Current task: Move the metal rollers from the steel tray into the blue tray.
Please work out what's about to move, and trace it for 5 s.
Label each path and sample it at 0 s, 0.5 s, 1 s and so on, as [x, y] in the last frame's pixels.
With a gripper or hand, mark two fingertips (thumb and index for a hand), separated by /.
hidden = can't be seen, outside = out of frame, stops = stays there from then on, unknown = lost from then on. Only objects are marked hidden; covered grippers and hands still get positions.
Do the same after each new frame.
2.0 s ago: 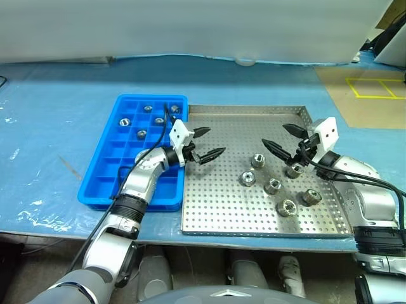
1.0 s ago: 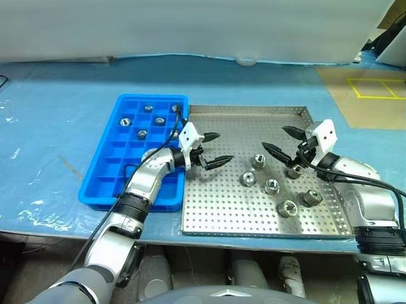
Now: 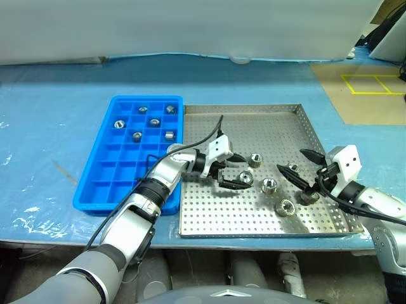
metal roller: [245, 178] [242, 179] [218, 144] [165, 140] [135, 139] [136, 142] [122, 149] [103, 159] [96, 163] [90, 167] [98, 161]
metal roller: [255, 160] [252, 160] [252, 159] [268, 166] [278, 171] [274, 168] [261, 163] [244, 155] [233, 147] [223, 138] [188, 129]
metal roller: [269, 186] [266, 184] [266, 184] [280, 193] [289, 198] [287, 195] [275, 187] [260, 181] [255, 179] [250, 177] [265, 185]
metal roller: [285, 207] [282, 206] [282, 206] [295, 217] [302, 224] [299, 220] [290, 210] [276, 201] [272, 199] [267, 196] [280, 206]
metal roller: [309, 197] [304, 195] [306, 194] hidden hidden hidden [314, 199] [298, 189] [293, 185] [288, 182] [296, 187]
metal roller: [292, 170] [288, 168] [287, 168] hidden hidden hidden [296, 172] [281, 164] [275, 161] [270, 159] [278, 163]
left gripper: [247, 161]/[252, 186] [246, 172]/[249, 191] [223, 139]/[230, 148] [164, 136]/[175, 140] [128, 133]/[145, 134] [141, 125]/[168, 128] [213, 121]/[229, 134] [244, 131]/[257, 147] [238, 130]/[248, 142] [231, 129]/[240, 137] [193, 118]/[205, 122]
right gripper: [299, 150]/[277, 165] [310, 159]/[285, 174] [256, 136]/[240, 157] [223, 132]/[215, 155] [204, 131]/[200, 155] [218, 132]/[211, 155] [264, 135]/[248, 155] [301, 148]/[275, 163] [297, 140]/[272, 156] [293, 133]/[268, 149] [248, 123]/[233, 143]

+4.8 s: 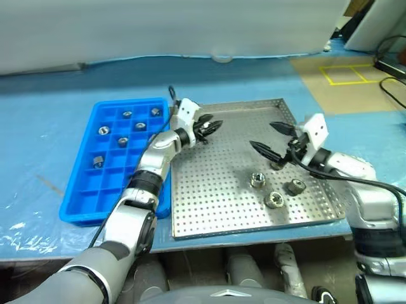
metal roller: [98, 161] hidden [154, 137] [154, 136] hidden [112, 152] [104, 156] [89, 167] [81, 172] stops
metal roller: [205, 126] [162, 134] [134, 147] hidden hidden [99, 187] [93, 194] [81, 206] [74, 212] stops
metal roller: [257, 180] [278, 193] hidden hidden [291, 195] [276, 187] [259, 180] [250, 177] [241, 177] stops
metal roller: [273, 200] [291, 216] hidden hidden [303, 220] [290, 210] [275, 200] [268, 196] [263, 188] [266, 187] [268, 187]
metal roller: [296, 187] hidden [348, 227] [348, 226] hidden [306, 191] [298, 187] [287, 181] [279, 178] [281, 179] [283, 180]
metal roller: [278, 163] hidden [332, 195] [332, 194] hidden [287, 167] [280, 163] [270, 158] [261, 156] stops
left gripper: [213, 116]/[223, 121] [163, 121]/[177, 125] [132, 134]/[146, 136] [123, 139]/[147, 141] [151, 130]/[176, 136] [201, 125]/[219, 138] [247, 139]/[259, 160] [263, 168]/[266, 193] [257, 166]/[261, 181] [246, 155]/[251, 166] [247, 164]/[254, 184]
right gripper: [269, 123]/[249, 141] [217, 122]/[208, 144] [191, 126]/[187, 150] [189, 129]/[187, 153] [211, 129]/[205, 152] [252, 134]/[237, 155] [286, 146]/[264, 164] [302, 152]/[275, 168] [297, 147]/[271, 164] [287, 143]/[265, 163] [287, 145]/[265, 165]

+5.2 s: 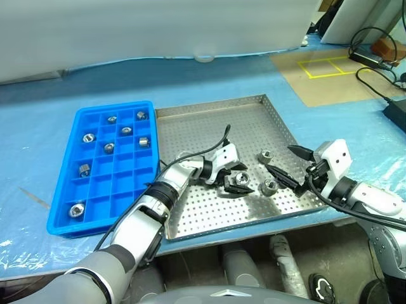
metal roller: [84, 170] [88, 167] [109, 155] hidden [136, 143] [141, 141] [134, 143] [116, 151] [109, 155] stops
metal roller: [77, 210] [80, 207] [98, 192] hidden hidden hidden hidden [101, 188] [98, 191] stops
metal roller: [241, 180] [230, 162] [197, 137] [158, 142] [145, 156] [152, 159] hidden [126, 168] [122, 171] stops
metal roller: [269, 187] [274, 190] [294, 202] [306, 214] hidden hidden [310, 211] [295, 201] [290, 197] [290, 196] [279, 180]
metal roller: [284, 181] [291, 184] [306, 197] hidden hidden hidden [325, 213] [311, 200] [305, 195] [306, 194] [294, 181]
metal roller: [265, 156] [269, 158] [287, 167] hidden hidden hidden [308, 179] [292, 169] [287, 166] stops
left gripper: [248, 168]/[255, 191] [242, 154]/[248, 165] [202, 126]/[213, 133] [158, 130]/[171, 134] [141, 146]/[155, 147] [138, 143]/[166, 146] [180, 128]/[200, 139] [220, 130]/[236, 147] [232, 134]/[247, 153] [231, 137]/[245, 157] [234, 135]/[248, 153]
right gripper: [287, 146]/[265, 165] [274, 141]/[254, 161] [233, 127]/[223, 150] [202, 128]/[198, 153] [198, 130]/[194, 156] [198, 131]/[194, 156] [226, 133]/[217, 156] [272, 153]/[259, 176] [301, 177]/[292, 203] [301, 183]/[296, 204] [288, 173]/[286, 187]

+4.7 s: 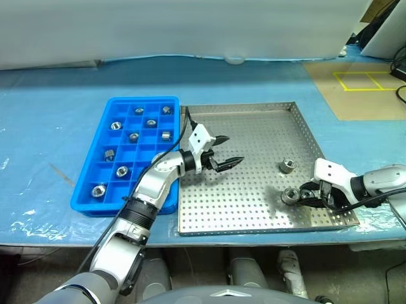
metal roller: [108, 155] [111, 154] [113, 154] [114, 153] stops
metal roller: [98, 191] [100, 190] [101, 189] [103, 188] stops
metal roller: [121, 172] [123, 171] [125, 170] [126, 169] stops
metal roller: [291, 196] [271, 170] [251, 144] [241, 129] [236, 116] [231, 104] [242, 92] [234, 98] [226, 103] [223, 105] [223, 105]
metal roller: [306, 194] [286, 171] [266, 149] [256, 135] [251, 123] [246, 111] [253, 102] [246, 107] [238, 112] [236, 114] [235, 113]
metal roller: [287, 165] [289, 166] [291, 167] [292, 168] stops
left gripper: [230, 137]/[244, 158] [237, 134]/[250, 150] [243, 130]/[256, 142] [243, 123]/[255, 132] [235, 110]/[244, 114] [228, 97]/[233, 96] [202, 86]/[206, 83] [213, 90]/[219, 87] [224, 94]/[231, 92] [224, 97]/[234, 96] [224, 96]/[230, 94]
right gripper: [300, 187]/[298, 201] [281, 164]/[279, 178] [261, 141]/[259, 154] [251, 127]/[249, 140] [246, 117]/[242, 127] [242, 106]/[235, 114] [250, 97]/[243, 105] [243, 102]/[236, 110] [235, 106]/[228, 115] [233, 108]/[225, 117] [232, 107]/[224, 115]

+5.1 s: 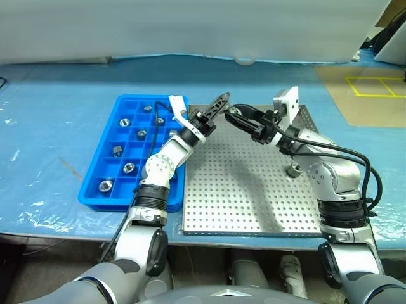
metal roller: [117, 151] [117, 151] [117, 151] hidden hidden hidden hidden [131, 143] [139, 141] [155, 137] [166, 134]
metal roller: [105, 186] [105, 186] [105, 186] hidden hidden hidden hidden hidden hidden hidden [149, 162]
metal roller: [129, 168] [129, 168] [129, 168] hidden hidden hidden hidden [141, 160] [148, 158] [162, 154] [172, 152]
metal roller: [223, 104] [220, 96] [199, 87] [165, 100] [155, 121] [159, 134] [163, 139] [168, 144] [171, 145] hidden hidden
metal roller: [235, 111] [233, 102] [236, 92] [226, 98] [213, 113] [208, 123] [201, 134] [195, 144] [186, 152] [180, 166] [184, 174]
metal roller: [294, 170] [294, 170] [294, 170] [299, 174] hidden hidden hidden hidden hidden hidden [344, 203]
left gripper: [224, 94]/[230, 92] [220, 86]/[226, 85] [197, 77]/[202, 76] [165, 90]/[172, 90] [155, 112]/[165, 113] [157, 127]/[170, 130] [156, 135]/[171, 146] [154, 143]/[172, 162] [149, 152]/[169, 172] [138, 160]/[160, 179] [135, 161]/[158, 179]
right gripper: [232, 106]/[224, 114] [231, 97]/[223, 104] [235, 87]/[227, 94] [224, 93]/[217, 102] [210, 107]/[204, 118] [204, 118]/[200, 129] [197, 128]/[194, 139] [190, 138]/[189, 150] [180, 145]/[180, 159] [170, 157]/[175, 173] [168, 159]/[173, 181]

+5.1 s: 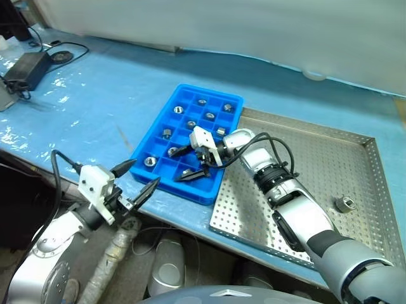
metal roller: [167, 134] [148, 137] [110, 153] [111, 153] [114, 151] [129, 145] [141, 140] [142, 140] [139, 141] [135, 142] [134, 142]
metal roller: [150, 161] hidden [99, 188] [99, 188] hidden hidden hidden hidden hidden [119, 174] [119, 174]
metal roller: [173, 152] hidden hidden hidden hidden [147, 158] [150, 158] [151, 158] [148, 159] [146, 160] [145, 161]
metal roller: hidden [184, 143] [150, 149] [151, 149] hidden [175, 144] [178, 144] [180, 144] hidden hidden hidden
metal roller: [187, 174] [173, 180] [144, 187] [145, 187] [146, 187] [157, 183] [167, 179] [168, 179] [165, 180] [162, 181] [161, 181]
metal roller: [345, 204] hidden [287, 165] [289, 165] [256, 140] [216, 140] [195, 159] [191, 163] [188, 164] [186, 164] [185, 164]
left gripper: [136, 159]/[160, 177] [180, 140]/[194, 162] [214, 136]/[226, 160] [215, 138]/[226, 160] [196, 137]/[210, 158] [168, 141]/[187, 159] [155, 143]/[176, 160] [139, 142]/[161, 155] [98, 141]/[123, 145] [58, 141]/[86, 136] [42, 141]/[70, 133]
right gripper: [169, 156]/[174, 181] [212, 130]/[208, 153] [283, 126]/[264, 137] [288, 154]/[273, 161] [254, 134]/[244, 142] [213, 134]/[208, 146] [191, 146]/[189, 163] [196, 140]/[193, 160] [217, 126]/[208, 141] [238, 113]/[222, 122] [247, 106]/[228, 113]
human hand: outside outside outside outside outside [388, 138]/[353, 139] [333, 182]/[301, 178] [286, 192]/[259, 185] [243, 156]/[226, 147] [200, 120]/[194, 108] [233, 72]/[232, 63]

